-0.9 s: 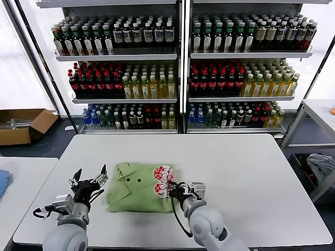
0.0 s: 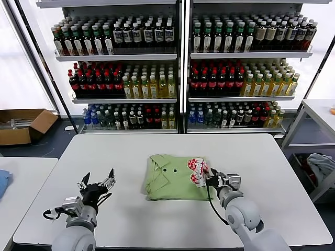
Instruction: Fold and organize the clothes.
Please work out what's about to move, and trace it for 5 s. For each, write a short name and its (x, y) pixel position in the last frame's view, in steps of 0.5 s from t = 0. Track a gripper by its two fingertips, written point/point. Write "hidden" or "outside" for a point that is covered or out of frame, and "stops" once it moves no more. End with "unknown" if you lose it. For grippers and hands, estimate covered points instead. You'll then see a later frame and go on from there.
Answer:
robot's left gripper: (90, 173)/(112, 169) (93, 175)/(115, 171) (93, 177)/(115, 173) (93, 178)/(115, 174) (95, 178)/(117, 175) (95, 180)/(117, 177) (95, 181)/(117, 177) (95, 181)/(117, 177) (96, 181)/(118, 177) (99, 177)/(120, 172) (96, 176)/(118, 171)
robot's right gripper: (210, 170)/(204, 171) (212, 160)/(194, 161) (203, 160)/(186, 157) (201, 165)/(185, 160) (203, 166)/(185, 163) (206, 177)/(188, 173) (205, 180)/(187, 176) (204, 182)/(187, 178) (208, 171)/(190, 169) (238, 162)/(216, 164) (246, 165)/(223, 167)

